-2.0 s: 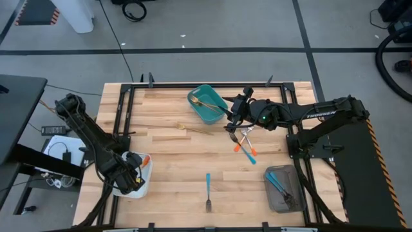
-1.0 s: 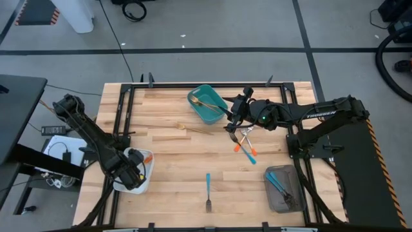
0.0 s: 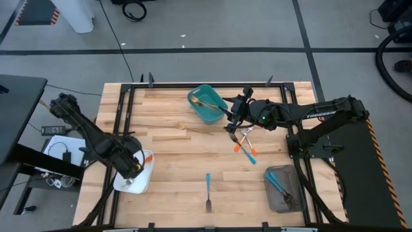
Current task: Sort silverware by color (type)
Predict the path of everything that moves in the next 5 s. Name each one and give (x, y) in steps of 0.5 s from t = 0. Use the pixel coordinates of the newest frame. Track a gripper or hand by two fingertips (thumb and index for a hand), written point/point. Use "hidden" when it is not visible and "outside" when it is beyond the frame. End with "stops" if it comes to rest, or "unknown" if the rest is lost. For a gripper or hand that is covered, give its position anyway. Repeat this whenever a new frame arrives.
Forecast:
gold fork: (194, 130) (194, 130) (194, 130) (194, 130) (194, 130) (194, 130) (194, 130) (195, 129) (195, 127) (199, 120) (206, 110)
robot's left gripper: (132, 158)/(136, 163) (140, 151)/(144, 156) (151, 144)/(154, 149) (168, 135)/(170, 142) (180, 126)/(181, 133) (188, 122)/(188, 129) (190, 124)/(189, 130) (190, 128)/(190, 133) (190, 130)/(190, 131) (194, 125)/(194, 126) (204, 112)/(204, 113)
robot's right gripper: (219, 107)/(222, 99) (220, 108)/(223, 101) (223, 112)/(226, 105) (225, 119)/(228, 111) (226, 122)/(229, 115) (227, 124)/(231, 117) (227, 127)/(230, 120) stops

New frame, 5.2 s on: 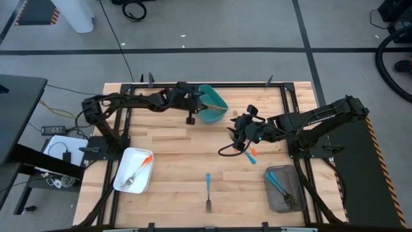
gold fork: (209, 106) (210, 105) (209, 103) (211, 100) (211, 98) (208, 97) (209, 103) stops
human hand: outside outside (189, 227)/(173, 215) (189, 227)/(173, 216) (190, 226)/(175, 216) (190, 221)/(176, 211) (188, 218)/(174, 213) outside outside outside outside
robot's left gripper: (207, 108)/(207, 108) (208, 103)/(208, 103) (207, 100)/(207, 101) (206, 98)/(205, 98) (210, 98)/(210, 99) (209, 97)/(208, 98) (208, 96)/(207, 101) (209, 93)/(209, 99) (208, 116)/(208, 121) (204, 138)/(203, 144) (201, 152)/(199, 158)
robot's right gripper: (227, 128)/(231, 120) (228, 126)/(231, 119) (227, 127)/(230, 119) (227, 127)/(230, 119) (226, 128)/(230, 120) (226, 129)/(229, 121) (226, 129)/(229, 121) (226, 129)/(229, 121) (226, 134)/(228, 127) (227, 136)/(230, 128) (223, 148)/(224, 140)

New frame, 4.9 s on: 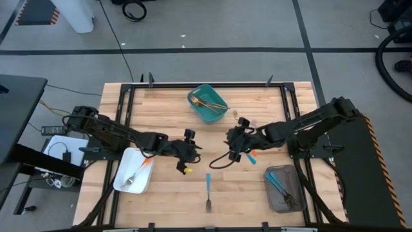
robot's left gripper: (202, 149)/(201, 155) (200, 165)/(198, 171) (193, 157)/(191, 163) (177, 152)/(175, 158) (178, 152)/(176, 159) (180, 147)/(178, 154) (180, 146)/(178, 153) (180, 147)/(178, 153) (180, 147)/(178, 153) (180, 147)/(178, 153) (185, 141)/(184, 147)
robot's right gripper: (224, 141)/(226, 134) (217, 154)/(219, 147) (216, 144)/(219, 136) (218, 140)/(221, 133) (226, 140)/(229, 133) (234, 136)/(238, 130) (243, 138)/(248, 135) (248, 141)/(251, 139) (248, 141)/(250, 140) (249, 140)/(249, 140) (244, 139)/(244, 139)

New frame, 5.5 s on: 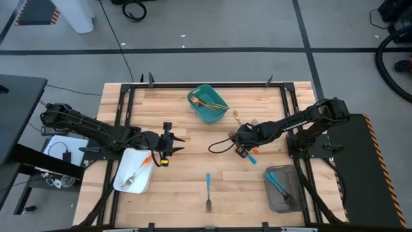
orange-handled fork: (243, 142) (244, 143) (240, 143) (228, 146) (220, 147) (217, 143) (216, 141) (214, 139) stops
robot's left gripper: (185, 141)/(184, 147) (185, 141)/(184, 147) (185, 145)/(184, 152) (190, 142)/(189, 152) (199, 144)/(198, 150) (208, 138)/(206, 144) (211, 133)/(209, 138) (212, 134)/(211, 137) (212, 135)/(212, 135) (212, 136)/(212, 136) (208, 135)/(208, 135)
robot's right gripper: (244, 143)/(246, 141) (245, 142)/(246, 141) (242, 143)/(242, 143) (228, 147)/(228, 146) (220, 149)/(220, 149) (217, 145)/(217, 145) (215, 143)/(216, 142) (214, 140)/(214, 139) (213, 140)/(213, 139) (214, 142)/(216, 138) (231, 128)/(233, 124)

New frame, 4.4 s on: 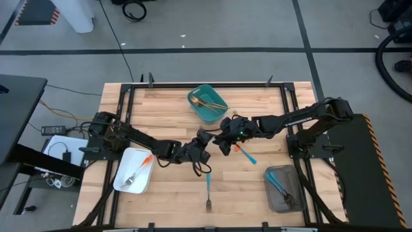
orange-handled fork: (215, 139) (214, 140) (204, 142) (193, 145) (178, 145) (168, 149) (162, 154) (151, 159) (145, 162) (143, 166) (141, 167)
robot's left gripper: (212, 136)/(212, 136) (210, 135)/(210, 135) (200, 136)/(200, 136) (189, 143)/(189, 143) (174, 144)/(174, 144) (165, 150)/(165, 150) (157, 155)/(157, 155) (148, 162)/(148, 162) (143, 166)/(143, 166) (140, 170)/(141, 170) (135, 174)/(135, 174)
robot's right gripper: (213, 142)/(214, 138) (228, 132)/(230, 127) (236, 117)/(238, 113) (236, 112)/(240, 107) (234, 106)/(238, 101) (229, 95)/(233, 90) (229, 88)/(233, 83) (229, 84)/(233, 79) stops

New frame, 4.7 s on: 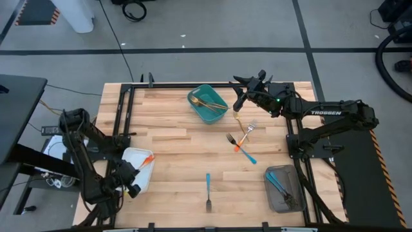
robot's left gripper: (139, 171)/(139, 171) (133, 175)/(134, 175) (135, 173)/(135, 173) (134, 169)/(134, 169) (135, 170)/(135, 170) (130, 167)/(135, 171) (131, 164)/(135, 169) (140, 163)/(144, 168) (154, 160)/(156, 166) (166, 158)/(167, 164) (175, 154)/(175, 161)
robot's right gripper: (229, 82)/(233, 77) (229, 83)/(233, 78) (229, 83)/(233, 78) (228, 84)/(232, 79) (228, 84)/(232, 79) (228, 85)/(232, 80) (228, 85)/(232, 80) (226, 90)/(230, 84) (227, 94)/(230, 89) (230, 103)/(232, 99) (235, 113)/(238, 109)

